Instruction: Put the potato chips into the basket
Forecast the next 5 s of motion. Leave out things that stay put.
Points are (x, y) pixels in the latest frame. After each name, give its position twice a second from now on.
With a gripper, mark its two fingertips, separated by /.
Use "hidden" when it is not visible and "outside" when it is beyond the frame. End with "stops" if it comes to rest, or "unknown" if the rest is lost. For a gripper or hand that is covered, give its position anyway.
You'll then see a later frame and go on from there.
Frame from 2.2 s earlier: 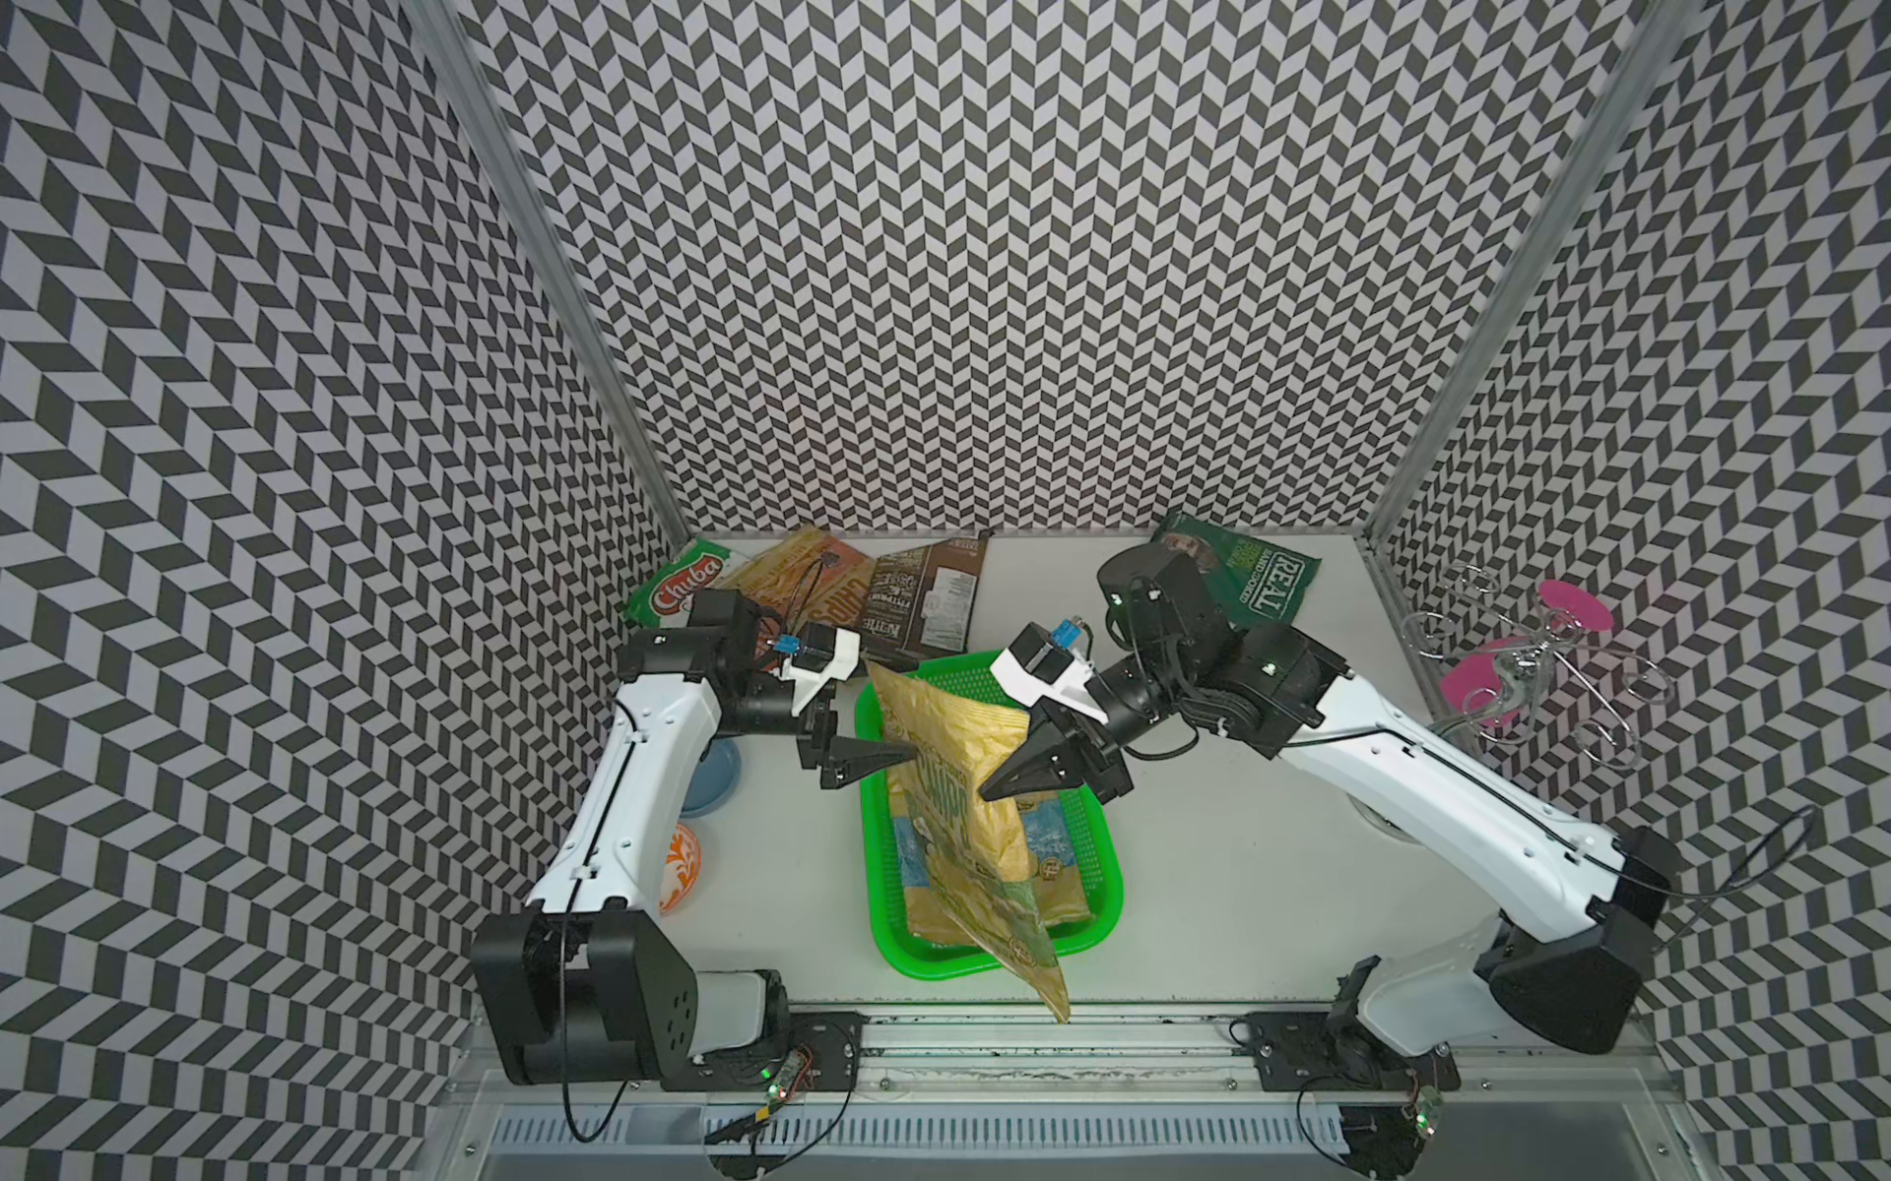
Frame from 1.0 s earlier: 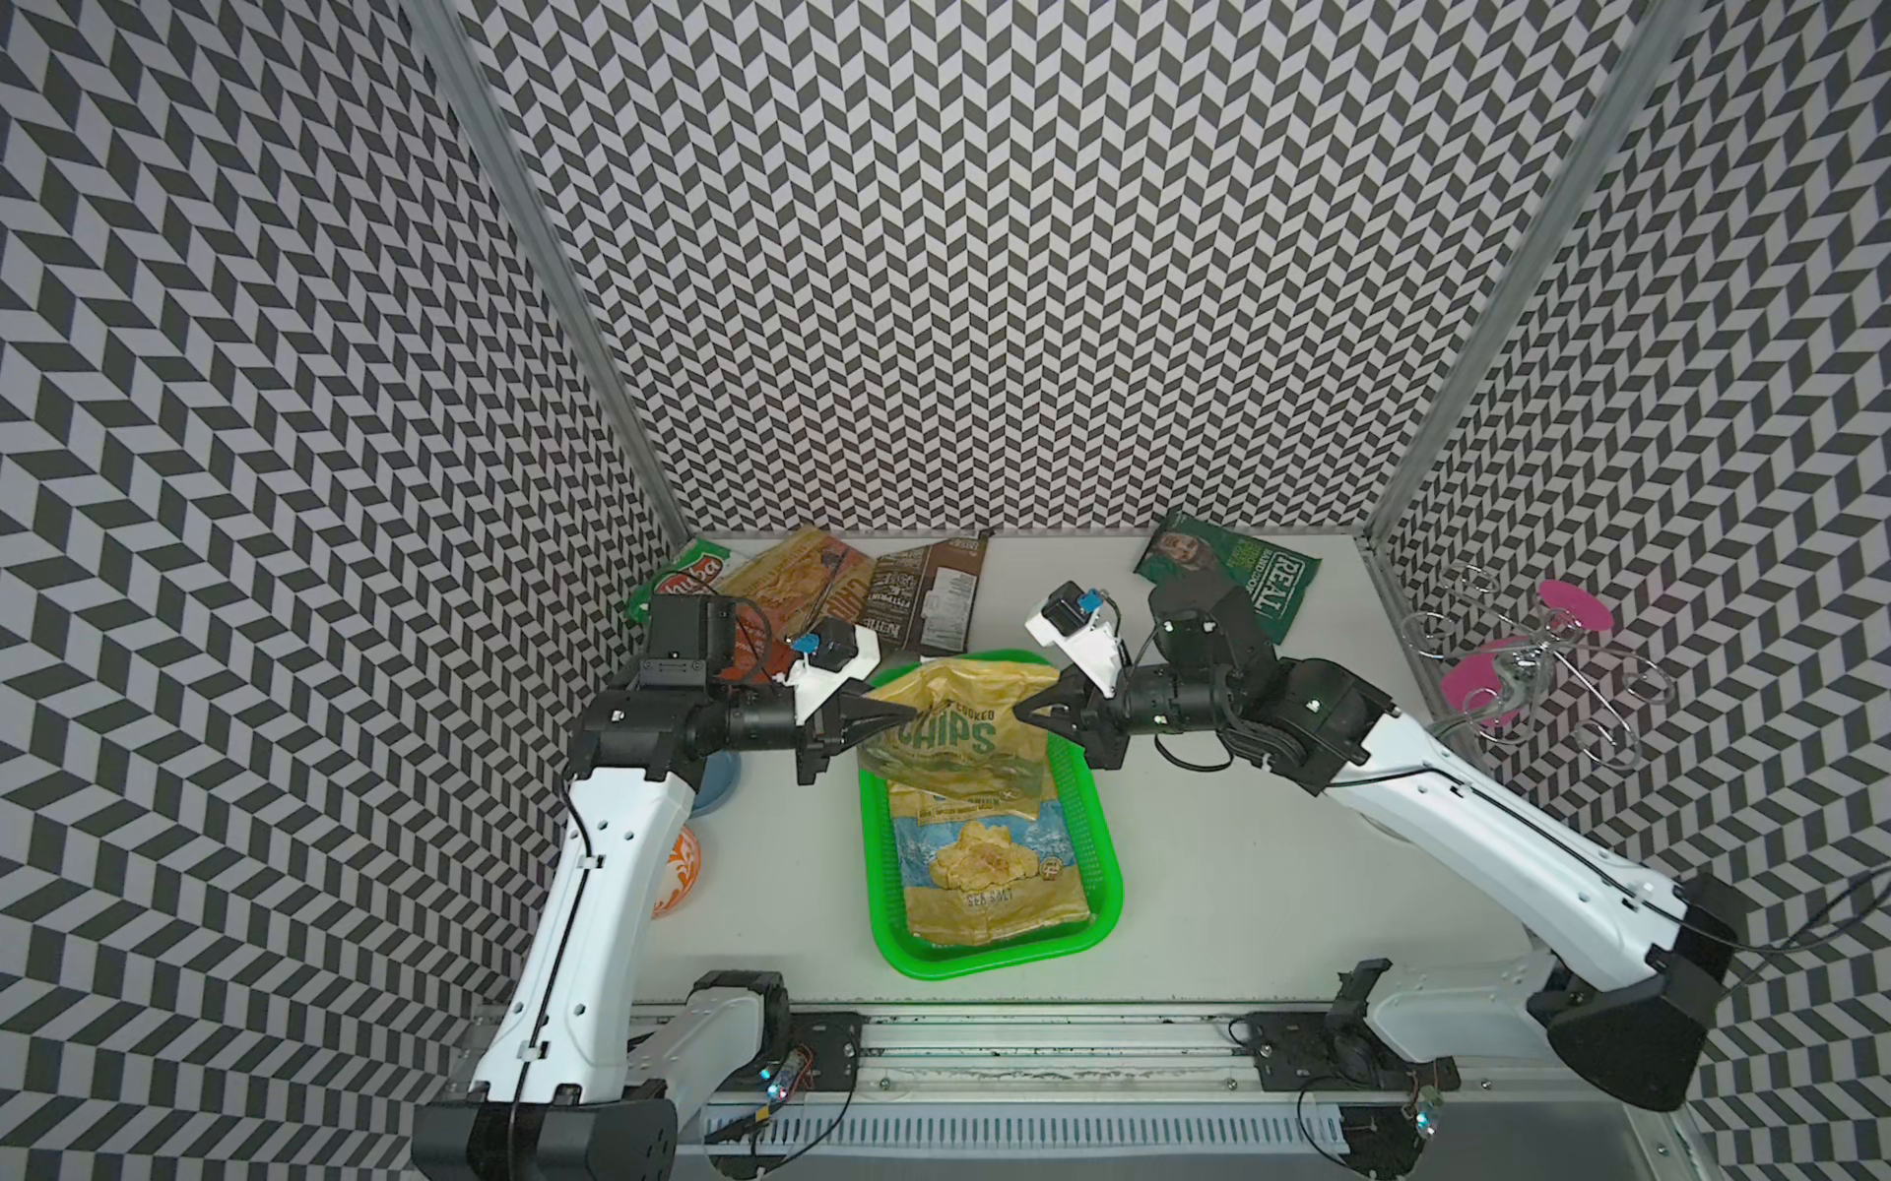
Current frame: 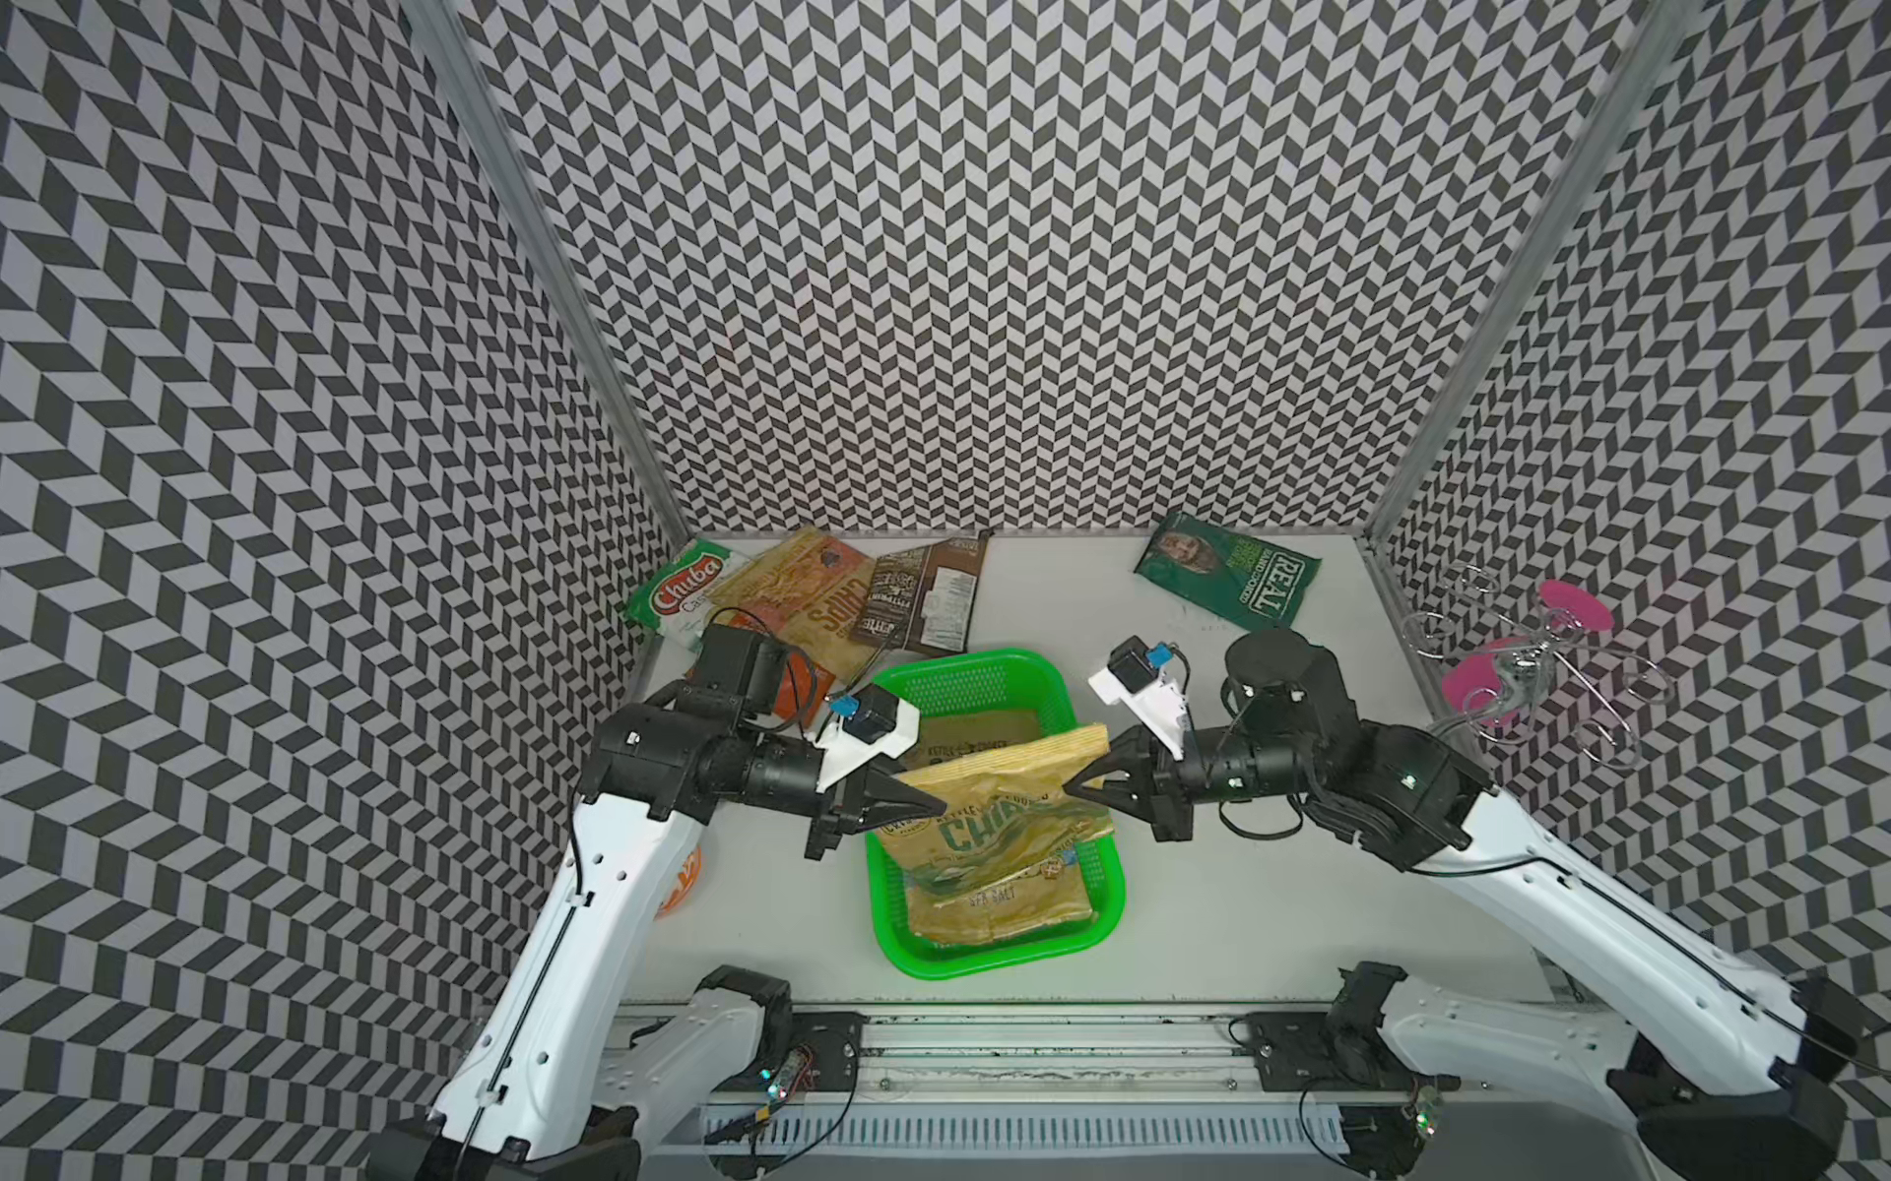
yellow chips bag with green lettering: (996, 818) (991, 837) (989, 841) (987, 848) (988, 853) (981, 840) (973, 808) stops
robot's left gripper: (942, 803)/(942, 805) (937, 802)/(937, 805) (935, 803)/(935, 805) (934, 806)/(934, 808) (938, 811)/(938, 813) (937, 773)/(937, 775) (913, 688)/(942, 726) (869, 611)/(923, 661) (803, 649)/(865, 683) (797, 678)/(861, 709) (797, 678)/(861, 708)
robot's right gripper: (1066, 781)/(1067, 779) (1060, 802)/(1061, 800) (1066, 817)/(1067, 815) (1063, 829)/(1063, 827) (1062, 832)/(1062, 830) (1039, 808)/(1041, 805) (1011, 728)/(1042, 714) (1002, 687)/(1044, 670) (884, 754)/(922, 734) (913, 758)/(958, 738) (968, 750)/(1017, 732)

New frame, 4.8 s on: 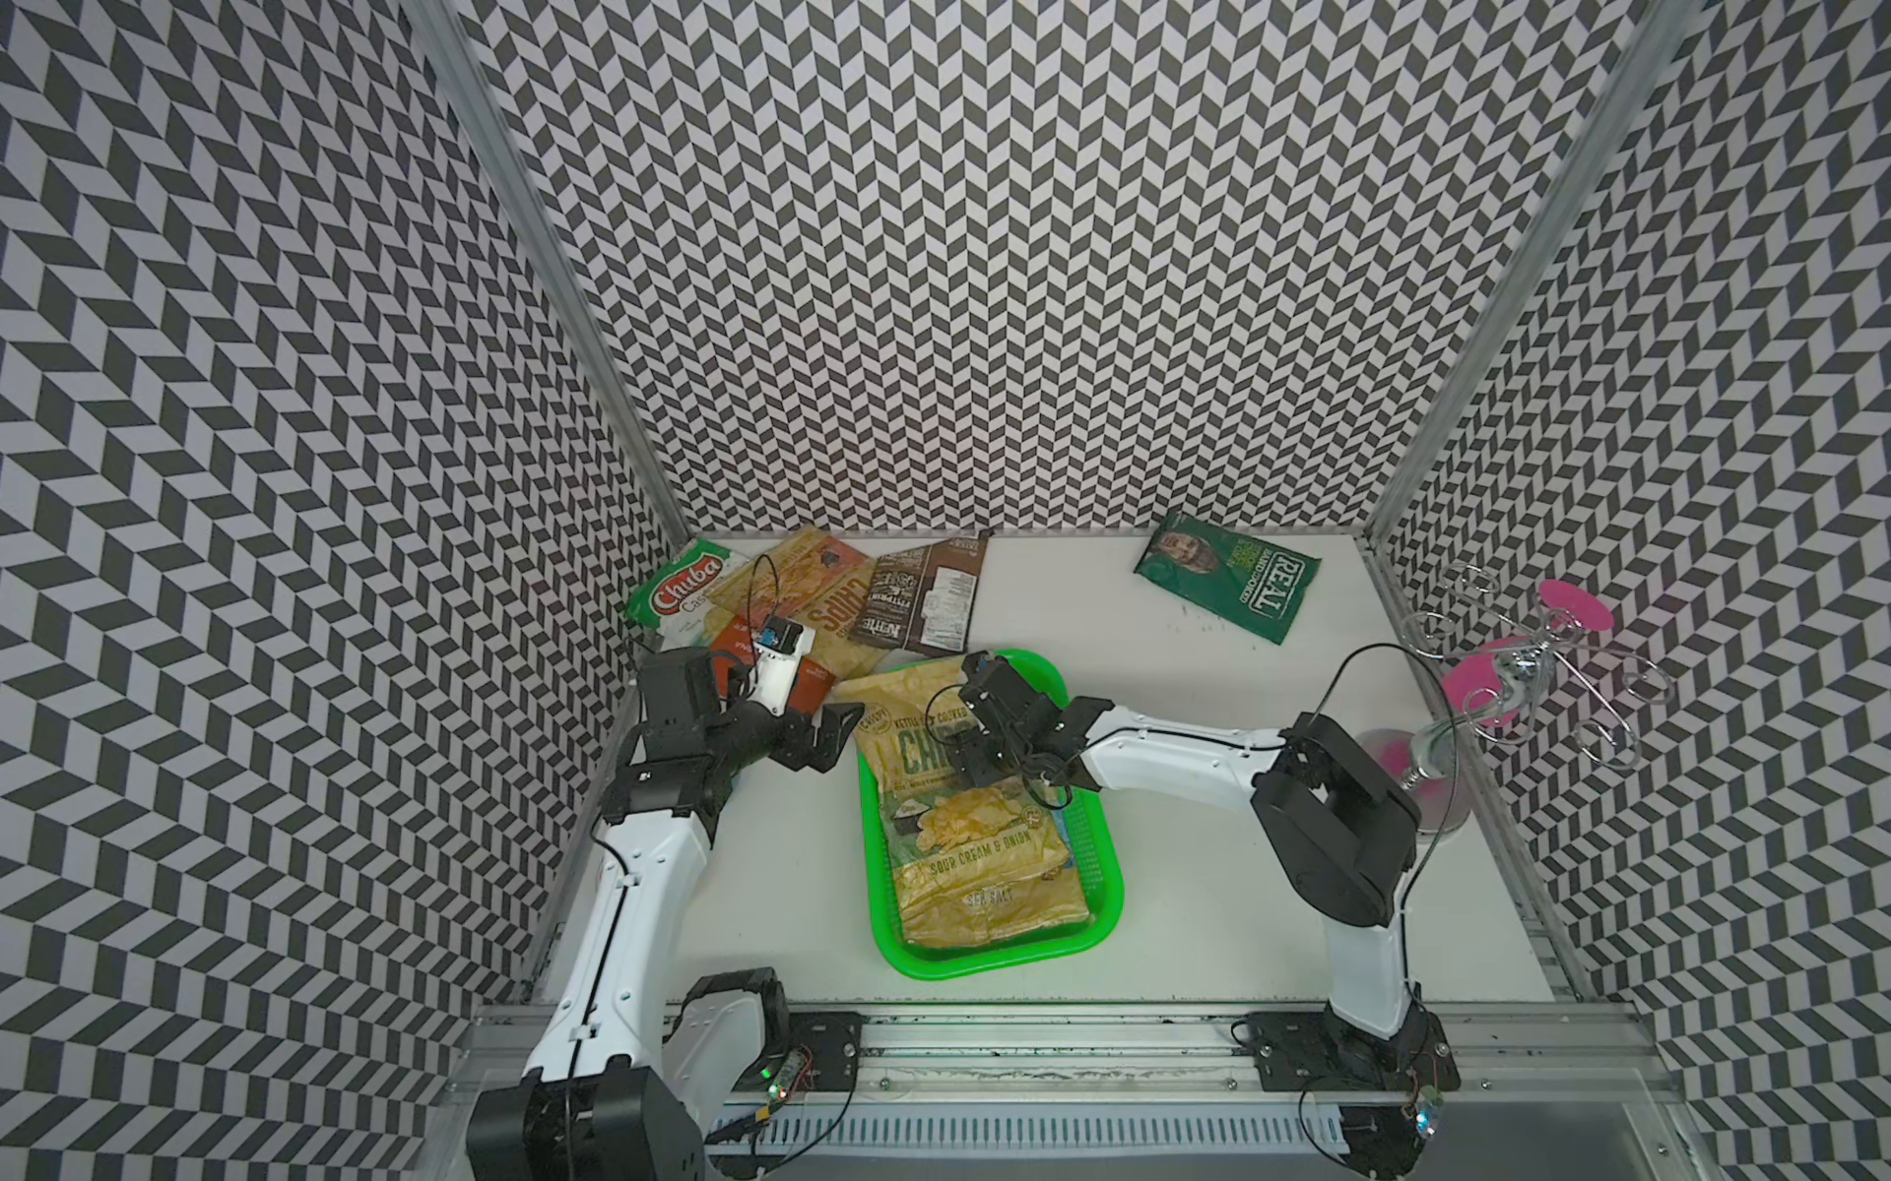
robot's right gripper: (954, 753)/(1003, 735) (970, 724)/(1021, 707) (972, 712)/(1020, 699) (998, 706)/(1003, 705) (1022, 705)/(1030, 703) (982, 695)/(1013, 684) (888, 731)/(917, 719) (910, 735)/(942, 722) (939, 758)/(983, 735) (955, 864)/(1003, 823) (970, 847)/(987, 834)

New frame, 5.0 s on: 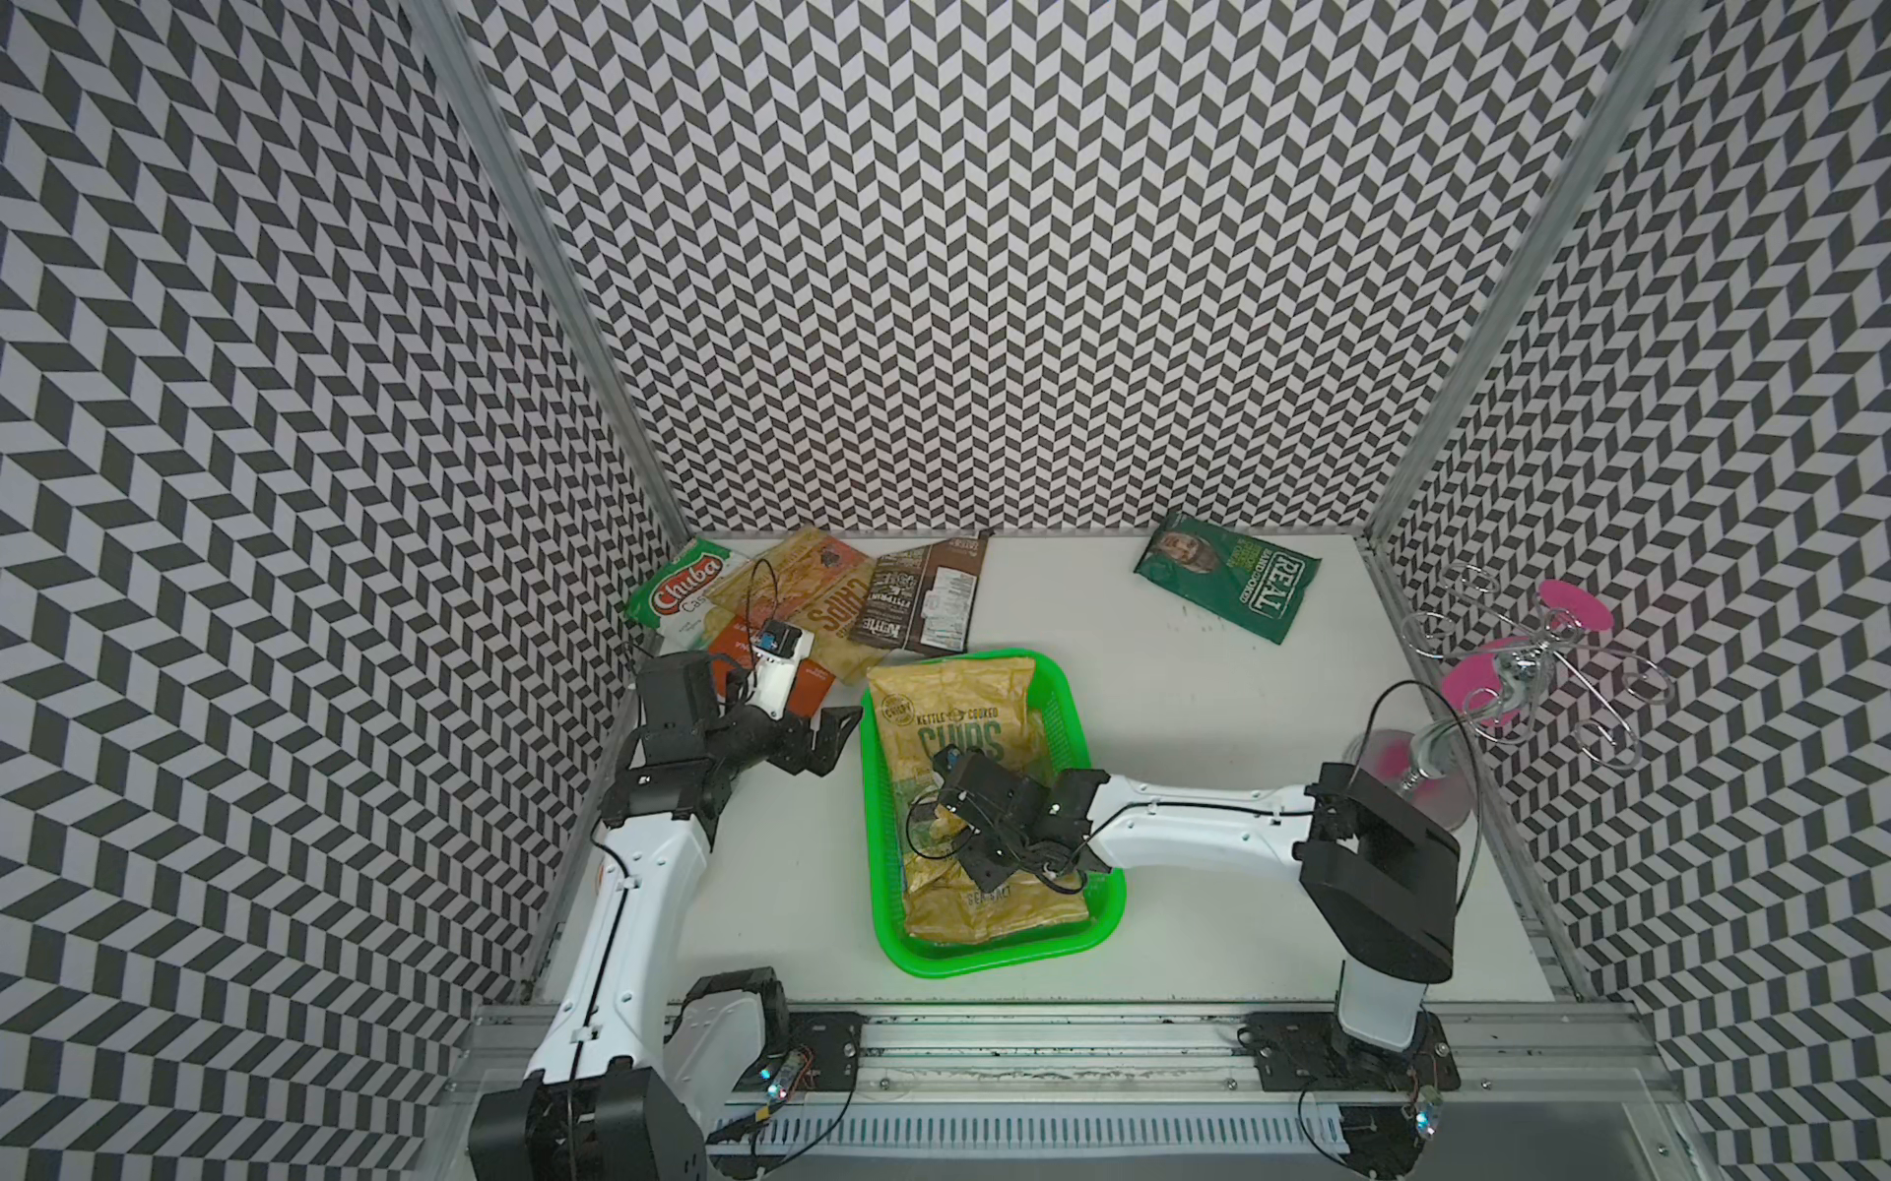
dark green REAL chips bag: (1229, 576) (1229, 576) (1229, 576) (1229, 576) (1229, 576) (1229, 576) (1229, 576) (1229, 576) (1225, 575) (1214, 573) (1170, 579)
robot's right gripper: (968, 849)/(988, 833) (989, 831)/(995, 826) (996, 861)/(1002, 856) (973, 903)/(1009, 871) (966, 762)/(1007, 745) (1093, 565)/(1137, 574) (1095, 518)/(1154, 526) (1110, 541)/(1170, 538) (1126, 534)/(1179, 540) (1107, 546)/(1151, 550) (1089, 588)/(1110, 586)

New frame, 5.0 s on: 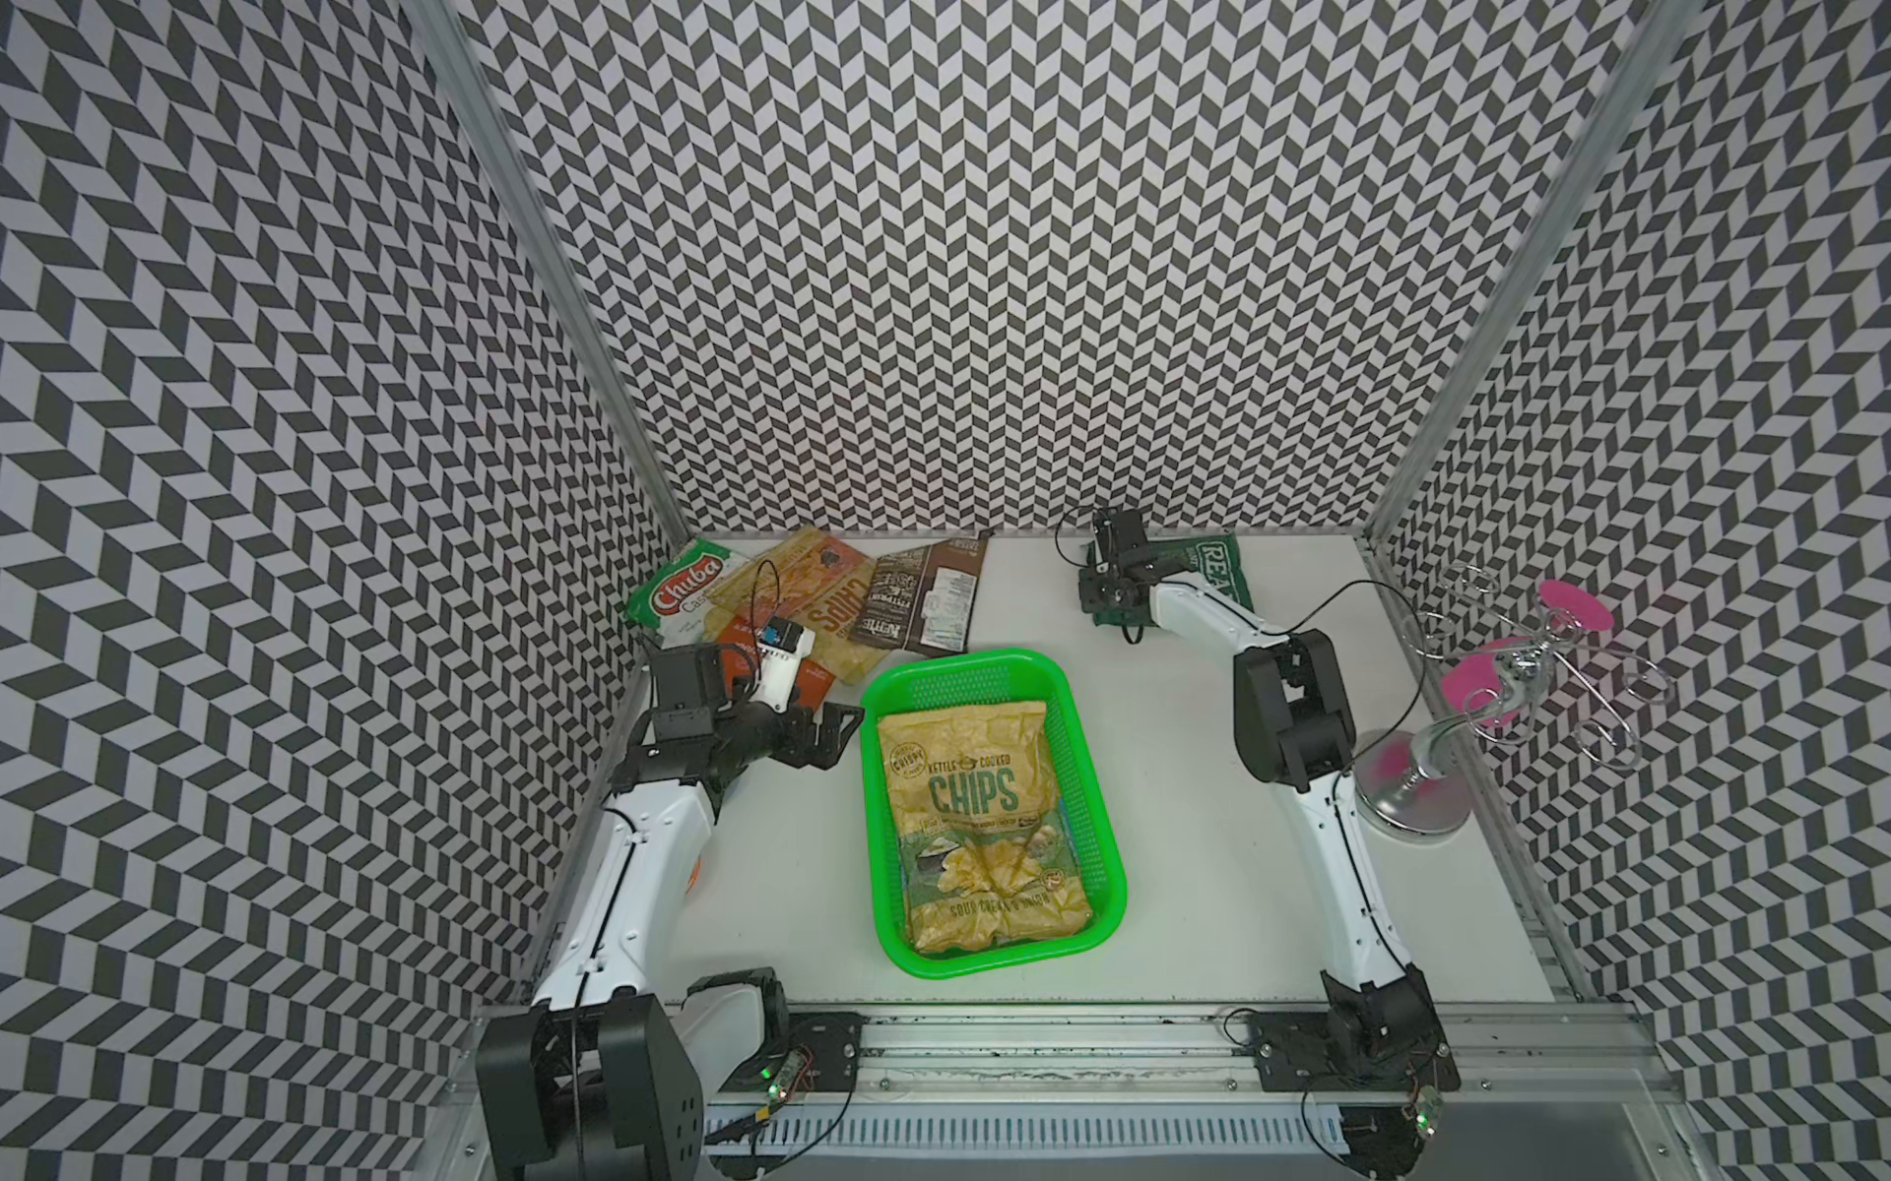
dark green REAL chips bag: (1170, 579) (1176, 611) (1161, 657) (1138, 637) (1068, 648) (963, 775) (961, 812) (960, 836) stops
robot's right gripper: (1089, 588)/(1110, 586) (1111, 631)/(1117, 629) (1111, 629)/(1116, 628) (1120, 595)/(1126, 593) (1040, 612)/(1045, 607) (940, 768)/(942, 760) (986, 799)/(1014, 738) (968, 777)/(1006, 738) (949, 789)/(990, 749) (965, 778)/(973, 769) (962, 739)/(964, 736)

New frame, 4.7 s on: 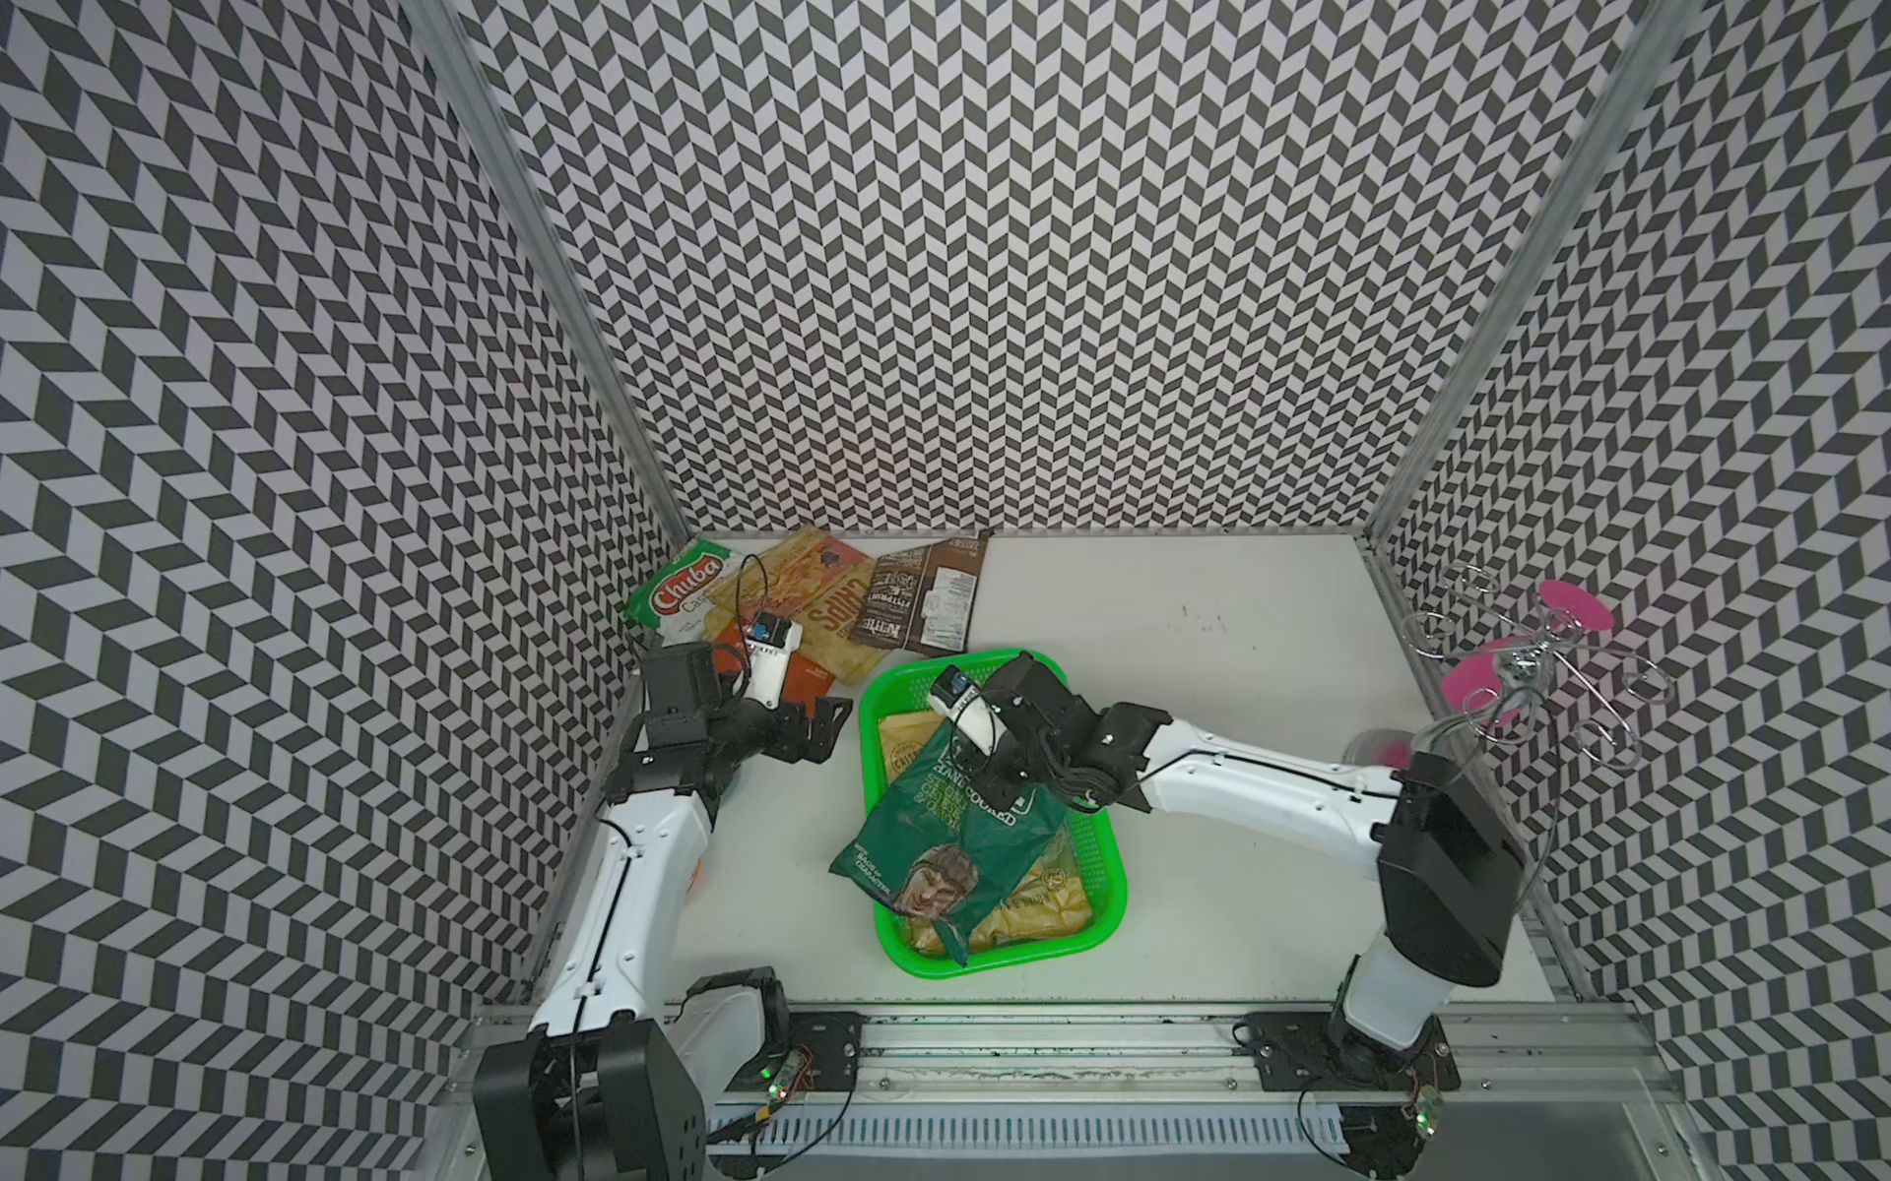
dark green REAL chips bag: (951, 836) (961, 828) (970, 819) (979, 826) (991, 839) (990, 828) (981, 800) stops
robot's right gripper: (959, 760)/(961, 757) (975, 738)/(975, 736) (993, 767)/(994, 765) (1029, 764)/(1030, 761) (1009, 809)/(1010, 807) (951, 808)/(951, 806) (905, 735)/(933, 675) (927, 802)/(962, 735) (932, 844)/(952, 811) (952, 807)/(984, 765) (1042, 734)/(1085, 714)

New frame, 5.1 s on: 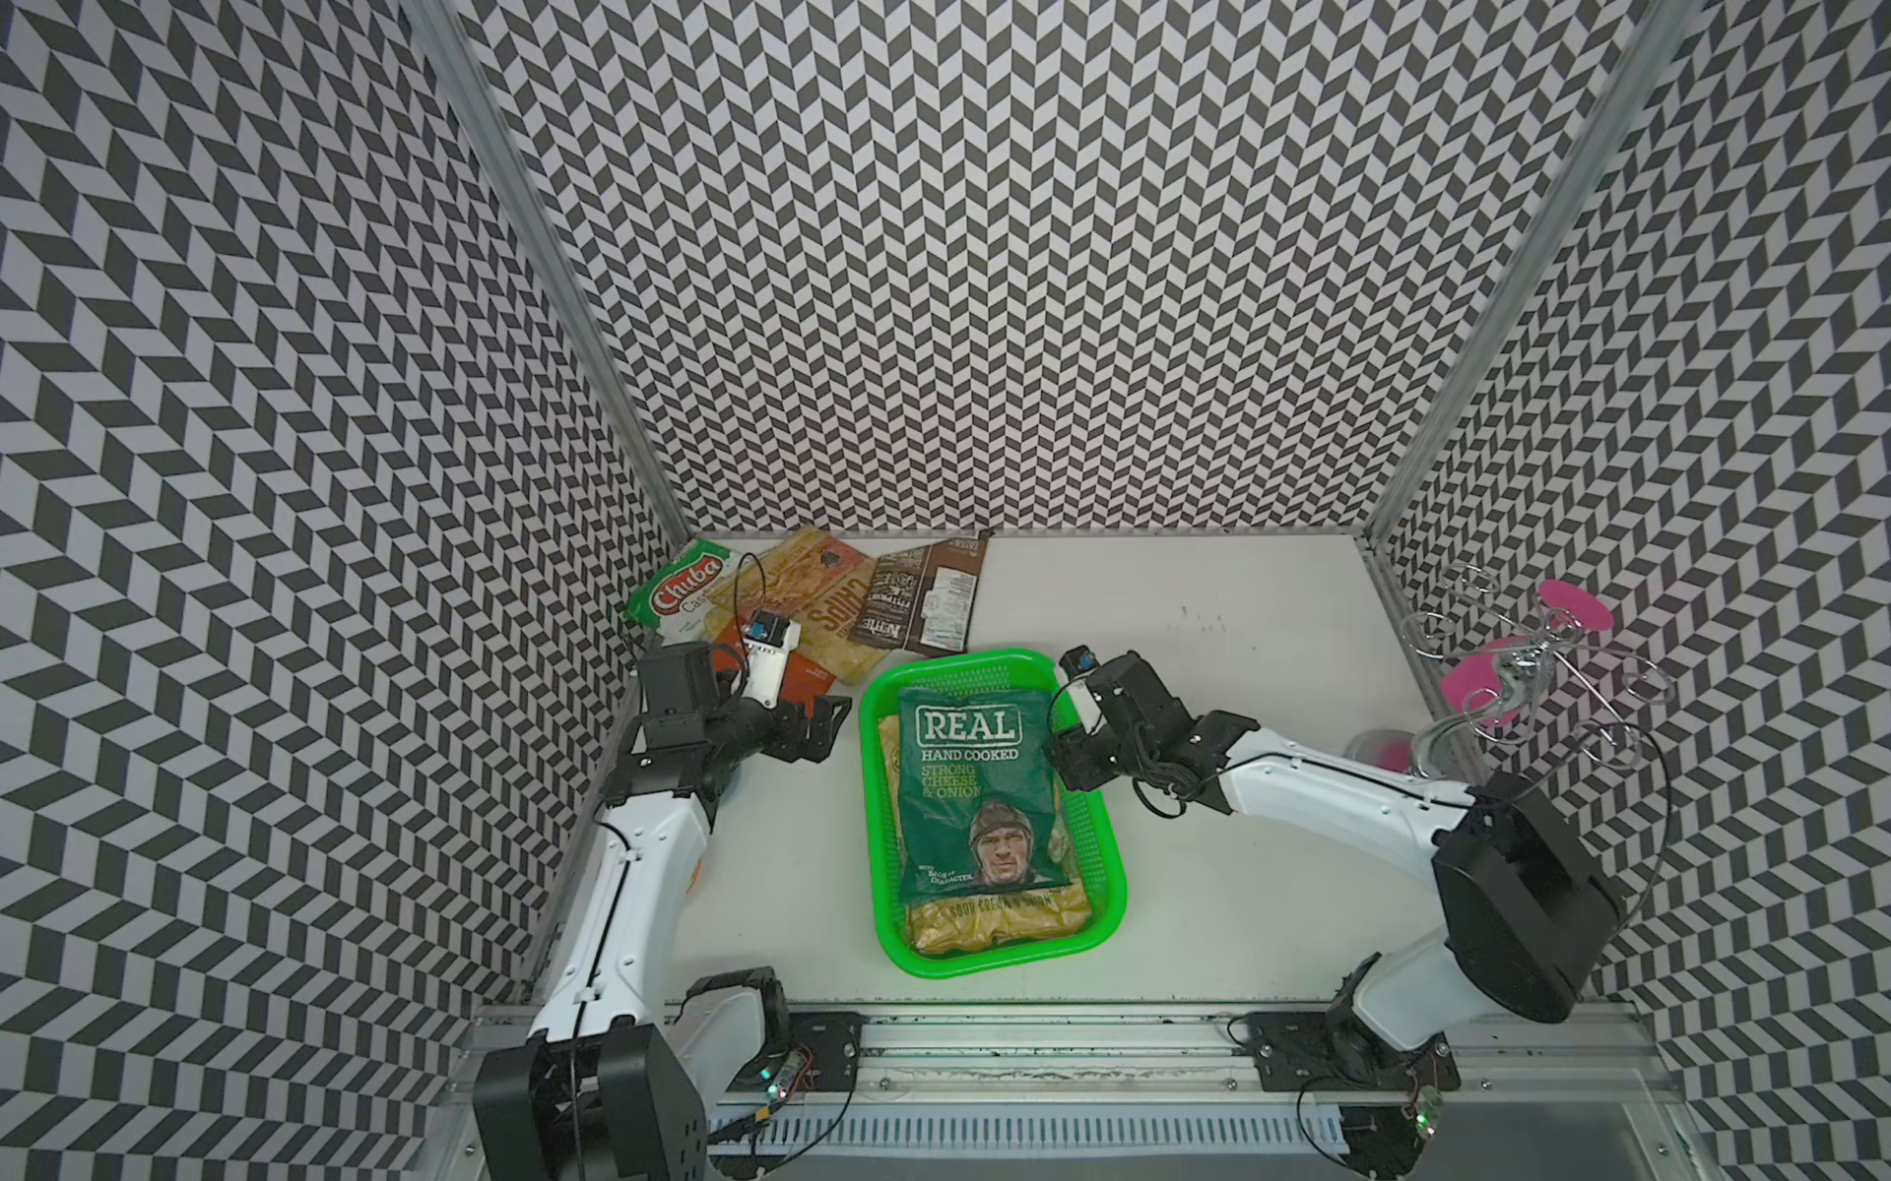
yellow chips bag with green lettering: (984, 827) (1011, 841) (1043, 815) stops
dark green REAL chips bag: (981, 791) (1004, 803) (1040, 779) stops
green plastic basket: (990, 812) (1016, 824) (1049, 800) stops
robot's left gripper: (781, 683)/(848, 703) (780, 683)/(847, 703) (827, 640)/(888, 666) (849, 593)/(904, 608) (874, 605)/(923, 615) (881, 613)/(910, 619) (889, 612)/(897, 613) (876, 603)/(908, 611) (891, 611)/(892, 611) (895, 611)/(896, 611) (890, 559)/(891, 559)
robot's right gripper: (1047, 750)/(1088, 730) (1082, 741)/(1093, 738) (1125, 739)/(1137, 739) (1137, 692)/(1183, 693) (1128, 695)/(1179, 688) (1121, 704)/(1171, 692) (1123, 705)/(1173, 693) (1120, 710)/(1169, 697) (1120, 711)/(1168, 699) (1120, 711)/(1168, 699) (1102, 713)/(1145, 697)

